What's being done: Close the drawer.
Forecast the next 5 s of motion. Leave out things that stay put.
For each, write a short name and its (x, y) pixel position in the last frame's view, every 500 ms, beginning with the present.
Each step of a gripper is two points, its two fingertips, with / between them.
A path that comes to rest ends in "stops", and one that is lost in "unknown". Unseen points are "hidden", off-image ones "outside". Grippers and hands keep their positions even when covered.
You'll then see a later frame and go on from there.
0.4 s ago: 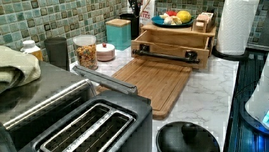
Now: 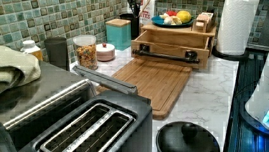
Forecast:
wooden drawer with black handle: (172, 49) (172, 49) (172, 49) (172, 49) (172, 49) (172, 49) (172, 49) (173, 47) (177, 41) (178, 39) (178, 39)
black robot gripper: outside outside outside (150, 46)/(151, 44) (149, 55)/(150, 53) (151, 63)/(152, 61) (155, 66)/(157, 65) (162, 65)/(163, 63) (167, 58)/(168, 55) (169, 53)/(170, 52) (169, 52)/(170, 51)

